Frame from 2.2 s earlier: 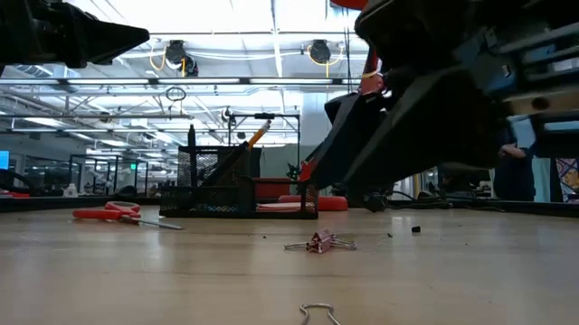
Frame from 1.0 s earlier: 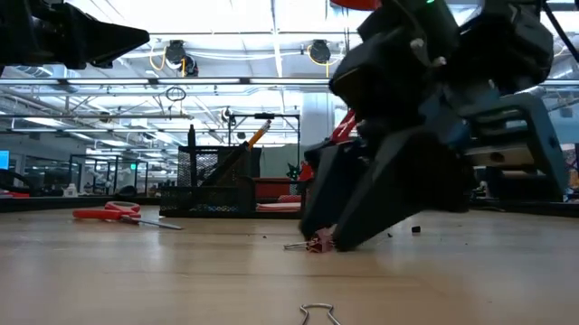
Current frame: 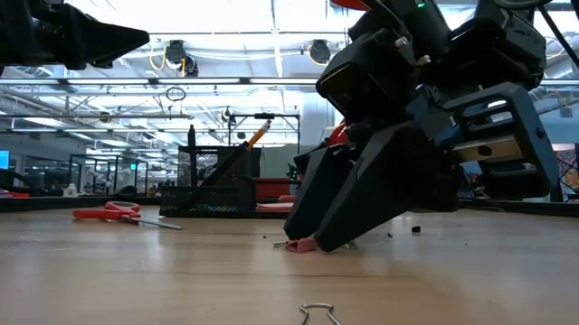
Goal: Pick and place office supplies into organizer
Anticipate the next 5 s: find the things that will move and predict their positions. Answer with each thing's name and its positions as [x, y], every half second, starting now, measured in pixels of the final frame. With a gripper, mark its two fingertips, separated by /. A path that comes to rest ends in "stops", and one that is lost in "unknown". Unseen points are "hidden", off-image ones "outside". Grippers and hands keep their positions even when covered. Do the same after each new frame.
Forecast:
pink binder clip: [296, 245] [281, 246] [267, 247] stops
pink binder clip: [333, 240] [335, 240] [337, 240] [348, 240] [348, 240] [344, 240] [325, 235] [312, 199] hidden hidden hidden
robot's right gripper: [326, 246]/[296, 242] [313, 240]/[301, 239] [270, 201]/[269, 201] [333, 208]/[311, 208] [351, 221]/[321, 219] [344, 220]/[322, 217] [337, 261]/[321, 257] [315, 224]/[309, 223] [269, 71]/[266, 73] [227, 96]/[227, 97] [221, 143]/[221, 143]

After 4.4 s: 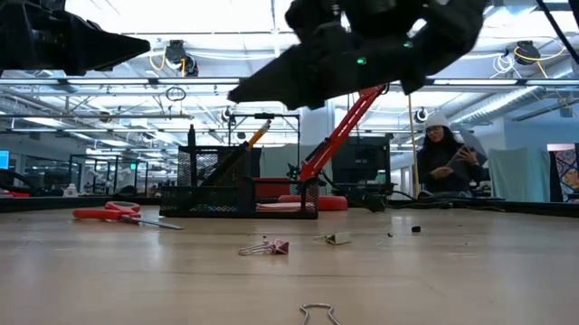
robot's right gripper: [236, 91]/[236, 91] [218, 143]/[219, 143] [220, 145]/[221, 144] [221, 170]/[223, 168] [216, 149]/[222, 144] [268, 67]/[253, 73] [339, 173]/[316, 170] [346, 235]/[319, 226] [360, 284]/[338, 274] [331, 223]/[330, 223] [270, 104]/[270, 104]

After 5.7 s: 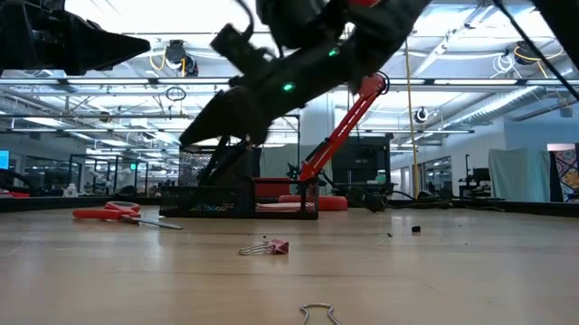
robot's left gripper: [148, 42]/[147, 42] [148, 42]/[147, 42] [148, 42]/[147, 42] [149, 42]/[147, 41] [150, 45]/[149, 44] [150, 35]/[148, 34] [168, 44]/[166, 42] [213, 24]/[208, 21] [234, 100]/[222, 100] [311, 169]/[270, 175] [299, 169]/[251, 175]
robot's right gripper: [189, 137]/[189, 137] [201, 160]/[201, 160] [206, 168]/[208, 166] [202, 128]/[206, 125] [251, 3]/[251, 4] [354, 72]/[354, 72] [373, 88]/[373, 88] [371, 90]/[371, 90] [372, 98]/[372, 98] [374, 110]/[374, 110] [373, 110]/[373, 110]

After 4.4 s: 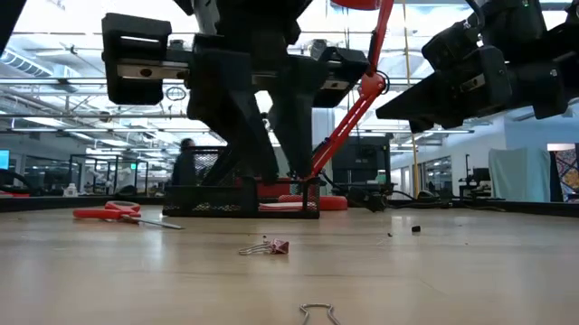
pink binder clip: [267, 247] [267, 247] [267, 247] [267, 247] [267, 247] [267, 247] [267, 247] [267, 247] [267, 247] [269, 248] [280, 247]
robot's left gripper: [303, 174]/[274, 178] [300, 171]/[247, 178] [347, 145]/[314, 152] [324, 204]/[291, 209] [386, 190]/[362, 200] [349, 211]/[317, 221] [302, 228]/[249, 231] [307, 233]/[239, 239] [305, 246]/[235, 255] [288, 249]/[260, 253] [289, 248]/[285, 249]

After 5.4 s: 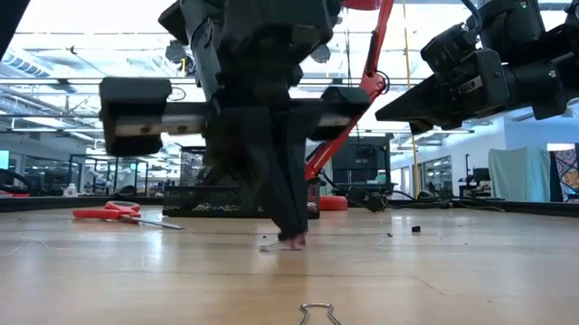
pink binder clip: [286, 244] [308, 240] stops
robot's left gripper: [297, 229]/[297, 229] [300, 101]/[300, 101] [252, 104]/[251, 104] [209, 65]/[209, 65] [184, 46]/[183, 46] stops
robot's right gripper: [374, 112]/[374, 112] [374, 112]/[374, 112] [417, 136]/[414, 138] [375, 171]/[350, 181] [324, 228]/[299, 231] [335, 255]/[309, 249] [316, 268]/[299, 260] [339, 290]/[322, 283] [370, 320]/[346, 306] [382, 294]/[350, 277] [358, 279]/[331, 263]

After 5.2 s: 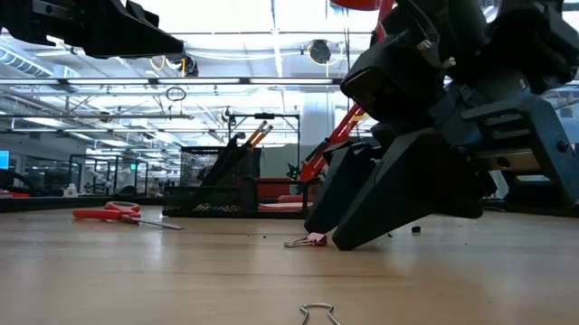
pink binder clip: [308, 240] [308, 240] [308, 240] [305, 230] [307, 178] hidden hidden hidden hidden hidden hidden
robot's left gripper: [183, 45]/[181, 45] [183, 46]/[181, 45] [183, 45]/[181, 45] [182, 47]/[180, 47] [182, 48]/[180, 47] [183, 44]/[181, 44] [181, 29]/[179, 29] [181, 30]/[179, 30] [181, 31]/[179, 32] [181, 31]/[179, 31] [185, 26]/[183, 26]
robot's right gripper: [347, 270]/[321, 256] [346, 282]/[320, 266] [336, 279]/[316, 269] [345, 284]/[333, 277] [326, 213]/[318, 210] [245, 132]/[244, 130] [226, 146]/[228, 145] [214, 172]/[217, 170] [215, 171]/[221, 168] [199, 101]/[203, 101] [160, 118]/[162, 118]

